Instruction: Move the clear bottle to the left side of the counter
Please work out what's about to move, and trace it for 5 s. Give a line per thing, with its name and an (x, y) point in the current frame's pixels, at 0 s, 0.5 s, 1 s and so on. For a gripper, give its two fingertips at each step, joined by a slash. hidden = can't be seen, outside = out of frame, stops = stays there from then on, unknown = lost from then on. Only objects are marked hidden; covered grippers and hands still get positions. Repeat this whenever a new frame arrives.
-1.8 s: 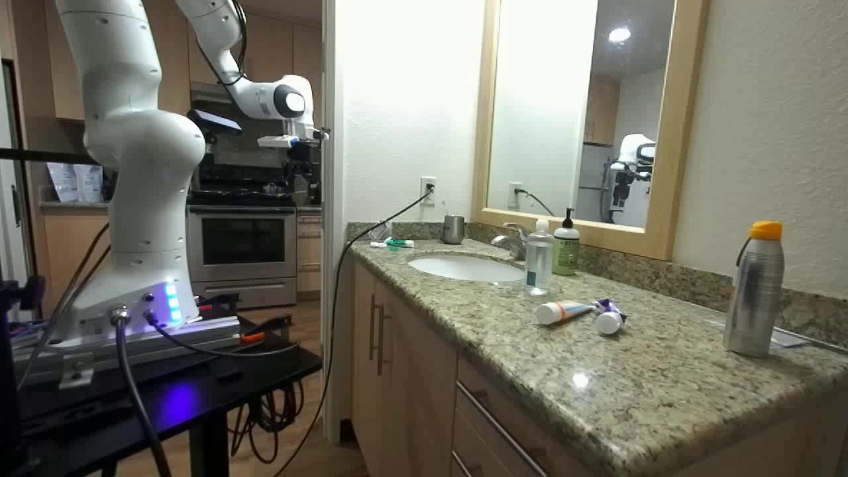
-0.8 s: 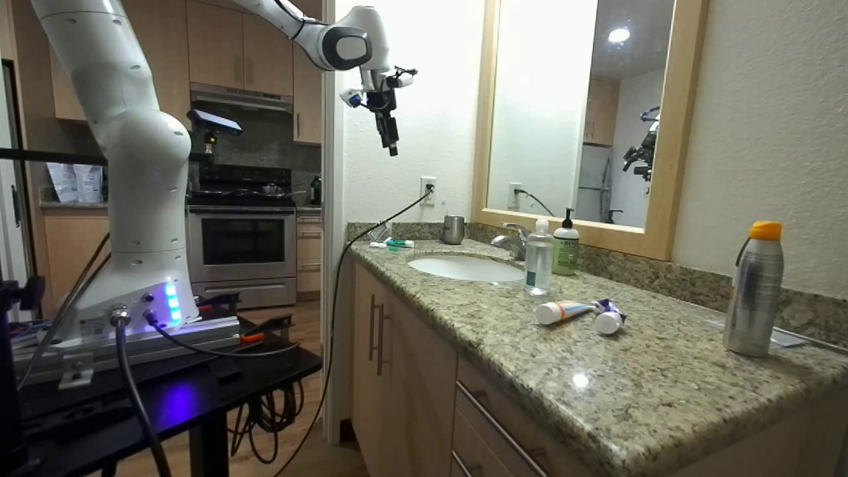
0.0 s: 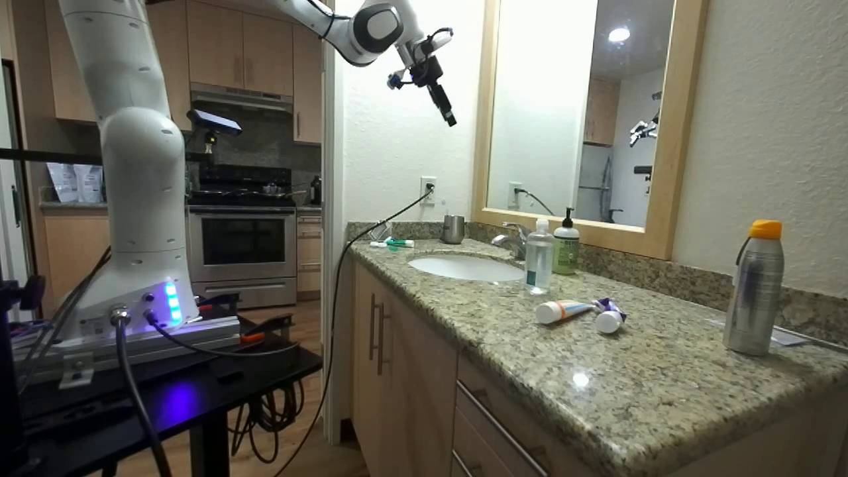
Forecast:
gripper: (455, 124)/(449, 120) (527, 107)/(526, 107) (541, 157)/(547, 156) (522, 178)/(526, 182) (524, 186)/(530, 189) (540, 205)/(550, 203) (532, 208)/(543, 205) (534, 214)/(542, 212) (531, 236)/(539, 238) (531, 238)/(540, 240) (541, 219)/(550, 218)

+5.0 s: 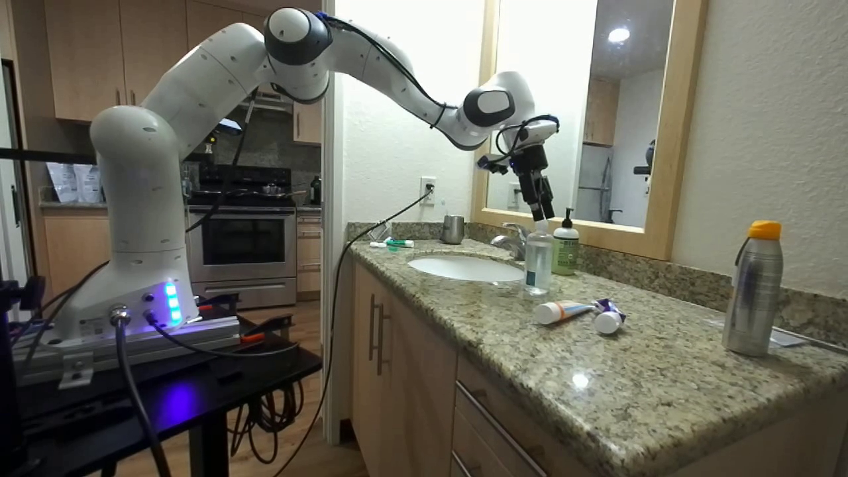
clear plastic bottle: (539, 258) (539, 258) (539, 258) (539, 258) (539, 258) (539, 258) (539, 258) (541, 235) (508, 207) (470, 192) (450, 190)
gripper: (541, 219)/(550, 218) (540, 215)/(550, 212) (535, 216)/(548, 216) (534, 229)/(546, 229) (537, 243)/(548, 242) (535, 245)/(546, 245) (538, 249)/(545, 248) (542, 237)/(547, 235) (512, 189)/(510, 190) (471, 184)/(463, 186) (459, 174)/(451, 177)

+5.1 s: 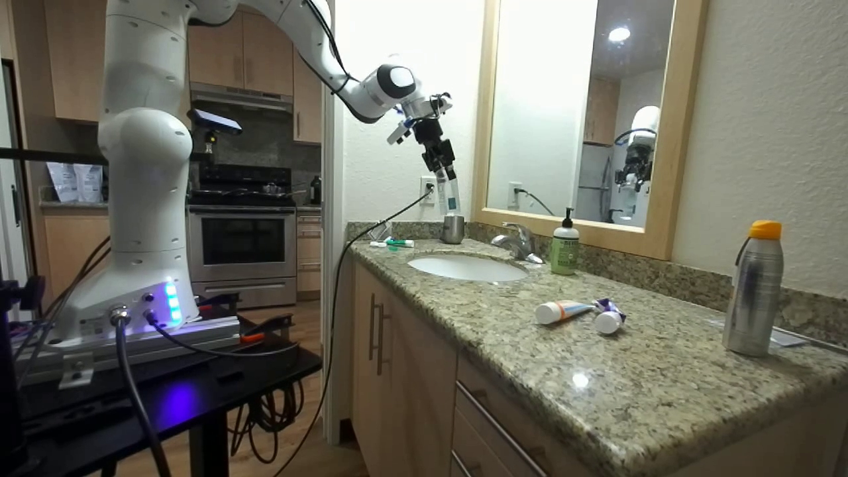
clear plastic bottle: (448, 191) (391, 206) (394, 192) (398, 201) (398, 214) (396, 219) (390, 225) (384, 230) (386, 230) (393, 228) (384, 230)
gripper: (453, 179)/(444, 182) (397, 193)/(385, 196) (403, 179)/(390, 180) (407, 189)/(393, 190) (407, 201)/(392, 204) (401, 216)/(385, 218) (381, 218)/(366, 219) (389, 219)/(373, 221) (396, 221)/(382, 220) (404, 224)/(390, 223) (390, 223)/(377, 223)

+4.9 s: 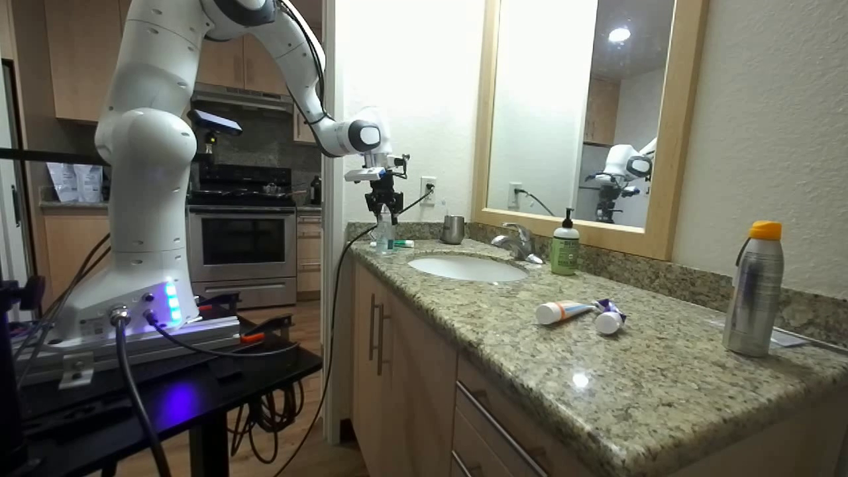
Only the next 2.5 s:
gripper: (395, 224)/(381, 224) (385, 222)/(372, 222) (389, 222)/(376, 222) (413, 223)/(394, 223) (413, 220)/(391, 219) (410, 212)/(395, 211)

